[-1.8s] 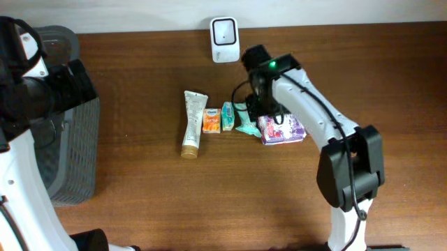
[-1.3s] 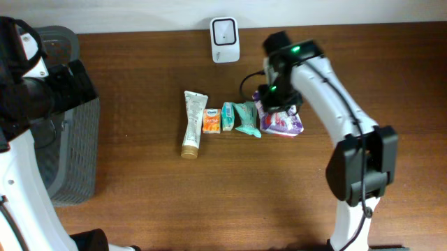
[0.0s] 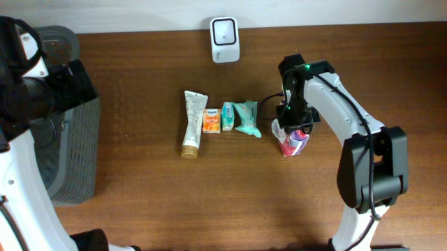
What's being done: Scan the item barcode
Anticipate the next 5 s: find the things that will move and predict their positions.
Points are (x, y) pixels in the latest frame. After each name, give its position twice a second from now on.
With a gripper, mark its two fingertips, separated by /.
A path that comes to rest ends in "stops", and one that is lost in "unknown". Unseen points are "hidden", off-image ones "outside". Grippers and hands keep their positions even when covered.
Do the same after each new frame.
purple and pink packet: (291, 128) (250, 27) (213, 37) (338, 33) (416, 80) (415, 101) (410, 96) (381, 76) (343, 84) (318, 81) (325, 100)
robot's right gripper: (288, 131)/(292, 130) (249, 31)/(249, 31) (211, 39)/(212, 39) (336, 34)/(336, 35) outside (430, 74)/(436, 99) (387, 88)/(411, 97) (385, 63)/(385, 63) (315, 57)/(336, 59) (338, 83)/(338, 83) (343, 88)/(350, 95)

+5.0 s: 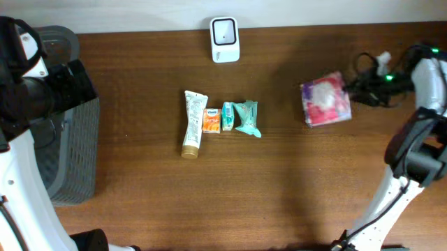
purple and pink packet: (325, 100) (338, 89) (402, 107) hidden hidden (441, 122) stops
mint green wipes pouch: (247, 118) (247, 118) (247, 118) (247, 118) (248, 118) (249, 119) (236, 102) (231, 40) (254, 28) (423, 79) (418, 98)
robot's right gripper: (343, 88)/(350, 95) (334, 105)/(338, 107) outside (428, 62)/(436, 91) (245, 103)/(264, 104) (248, 120)/(249, 120) (229, 116)/(229, 116) (230, 21)/(230, 21) (228, 17)/(228, 17) (433, 73)/(433, 74) (428, 77)/(436, 91)

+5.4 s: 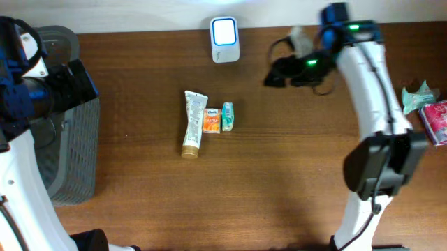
teal tissue pack: (228, 116) (228, 116) (233, 119) (237, 121) (242, 123) (223, 107) (225, 107) hidden hidden (420, 105) hidden
robot's right gripper: (262, 83)/(285, 82) (220, 116)/(239, 111) (264, 110)/(264, 110) (227, 120)/(249, 115) (242, 126)/(246, 127) (225, 110)/(225, 110) (236, 108)/(236, 108) (239, 16)/(239, 16) (315, 28)/(315, 28) (422, 102)/(426, 105) (285, 86)/(301, 95)

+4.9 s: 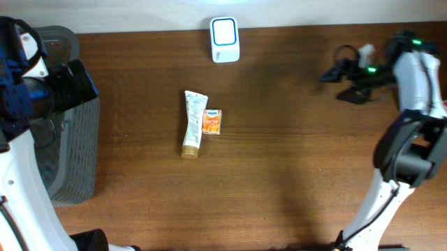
orange tissue pack: (212, 122) (212, 122) (212, 122) (231, 105) (247, 82) (253, 29) (275, 67) (283, 82) (286, 85) (328, 95) (370, 104)
robot's right gripper: (320, 77)/(335, 93) (207, 114)/(225, 115) (209, 122)/(222, 123) (261, 88)/(261, 88) (250, 92)/(250, 92) (272, 59)/(272, 59) (245, 20)/(245, 20) (274, 79)/(285, 71) (284, 85)/(284, 85) (316, 78)/(329, 81) (293, 91)/(293, 91)

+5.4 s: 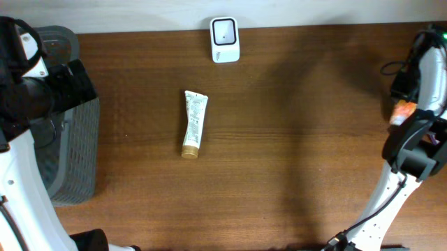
orange tissue pack: (403, 112) (401, 119) (400, 124) stops
white tube with gold cap: (193, 123) (193, 123) (193, 123) (193, 123) (202, 124) (235, 124) (253, 124) (257, 121) (265, 119) (272, 119) (273, 109)
robot's right gripper: (396, 101)/(413, 106) (360, 105)/(362, 106) (306, 90)/(326, 105) (188, 110)/(216, 103) (196, 124)/(205, 120) (219, 130)/(226, 126) (253, 103)/(275, 99) (238, 127)/(244, 128) (282, 120)/(288, 119) (268, 110)/(295, 110) (267, 117)/(268, 117)

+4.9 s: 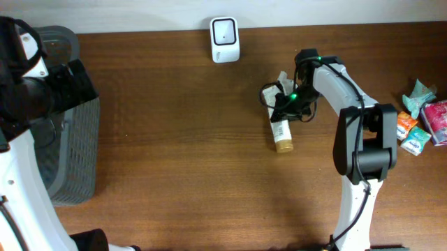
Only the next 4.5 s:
white tube with gold cap: (278, 119) (253, 73) (265, 72) (281, 110) (282, 119) (260, 86) (242, 27) (351, 66) (412, 89) (403, 87)
robot's right gripper: (272, 120)/(275, 120) (240, 59)/(241, 59) (254, 71)/(256, 71) (284, 118)/(296, 117) (277, 113)/(305, 110) (267, 89)/(267, 89) (218, 28)/(218, 28) (398, 60)/(398, 60) (411, 80)/(420, 85) (398, 90)/(422, 102)

